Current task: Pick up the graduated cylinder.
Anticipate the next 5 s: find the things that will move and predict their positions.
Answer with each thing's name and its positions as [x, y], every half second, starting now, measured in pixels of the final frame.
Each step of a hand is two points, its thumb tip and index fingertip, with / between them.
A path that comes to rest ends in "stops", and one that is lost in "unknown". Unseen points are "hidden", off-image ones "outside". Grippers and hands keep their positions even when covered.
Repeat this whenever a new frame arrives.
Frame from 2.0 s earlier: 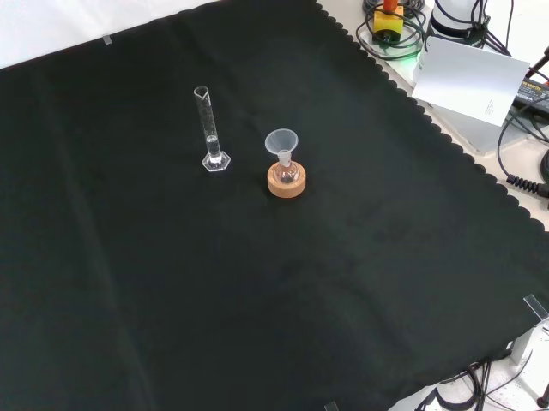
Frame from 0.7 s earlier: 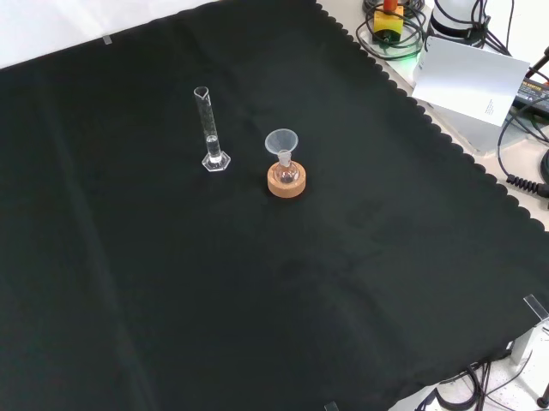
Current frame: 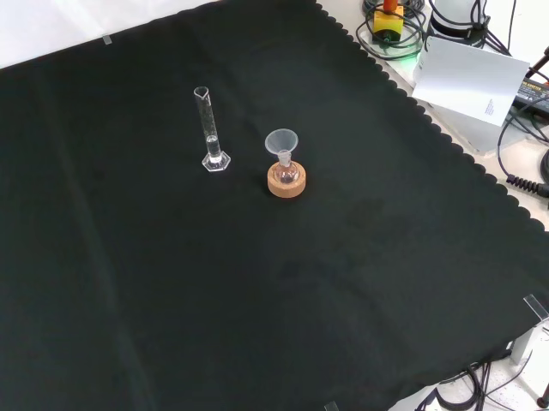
white five-fingered robot hand: outside outside [221, 34]/[168, 23] [219, 50]/[166, 39] [216, 65]/[165, 55] [221, 82]/[170, 72] [225, 97]/[173, 86] [227, 105]/[174, 92] [229, 110]/[175, 97] [228, 111]/[174, 99] [232, 117]/[178, 107]

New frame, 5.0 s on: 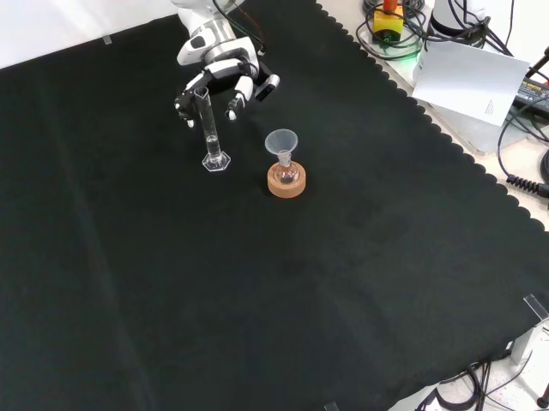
white five-fingered robot hand: [232, 117]/[178, 107] [229, 122]/[177, 112] [227, 124]/[177, 116] [227, 126]/[180, 120] [226, 129]/[181, 124] [225, 131]/[184, 128] [224, 132]/[186, 129] [223, 129]/[186, 127] [221, 128]/[189, 126] [218, 125]/[189, 123] [215, 122]/[189, 120]

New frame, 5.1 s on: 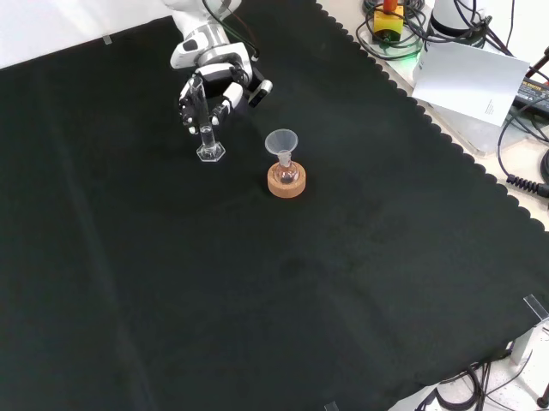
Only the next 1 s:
clear graduated cylinder: [204, 120] [202, 104] [208, 89]
white five-fingered robot hand: [214, 122]/[190, 120] [214, 109]/[189, 107] [220, 96]/[196, 94]

